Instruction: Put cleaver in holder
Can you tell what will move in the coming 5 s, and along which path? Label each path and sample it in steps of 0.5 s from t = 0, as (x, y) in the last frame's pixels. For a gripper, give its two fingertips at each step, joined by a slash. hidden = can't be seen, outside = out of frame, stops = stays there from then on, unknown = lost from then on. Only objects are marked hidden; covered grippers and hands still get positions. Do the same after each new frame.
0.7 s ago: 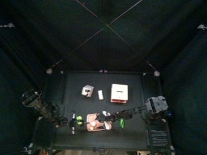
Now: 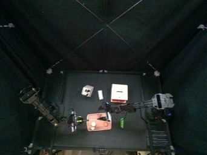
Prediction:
cleaver with black handle: (91, 120) (90, 112) (89, 105) (82, 97) (78, 94) (77, 93) (78, 93) stops
robot's left gripper: (85, 119)/(85, 122) (83, 112)/(83, 115) (82, 105)/(83, 108) (75, 97)/(77, 99) (71, 93)/(73, 95) (72, 93)/(75, 94) (73, 92)/(76, 94) stops
robot's right gripper: (98, 119)/(97, 112) (99, 112)/(98, 105) (100, 104)/(100, 101) (101, 96)/(101, 94) (99, 93)/(99, 91) (98, 92)/(99, 90) (98, 92)/(99, 90) (98, 92)/(99, 90) (98, 92)/(99, 90) (98, 92)/(99, 90) (96, 91)/(97, 89)

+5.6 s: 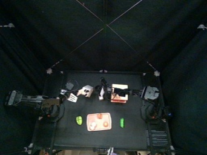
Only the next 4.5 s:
cleaver with black handle: (80, 93) (81, 92) (81, 91) (82, 91) (82, 91) (83, 90) (84, 90) stops
robot's left gripper: (75, 92)/(78, 93) (76, 91)/(79, 92) (77, 90)/(80, 91) (78, 89)/(81, 91) (78, 89)/(81, 91) (80, 88)/(83, 90) (80, 87)/(84, 90) (79, 85)/(86, 89) (81, 86)/(87, 90) (88, 92)/(91, 99)
robot's right gripper: (93, 90)/(94, 88) (93, 90)/(94, 88) (93, 90)/(94, 88) (92, 89)/(93, 87) (91, 89)/(92, 87) (91, 89)/(92, 87) (91, 89)/(92, 87) (91, 89)/(92, 87) (94, 90)/(95, 88) (99, 94)/(100, 92)

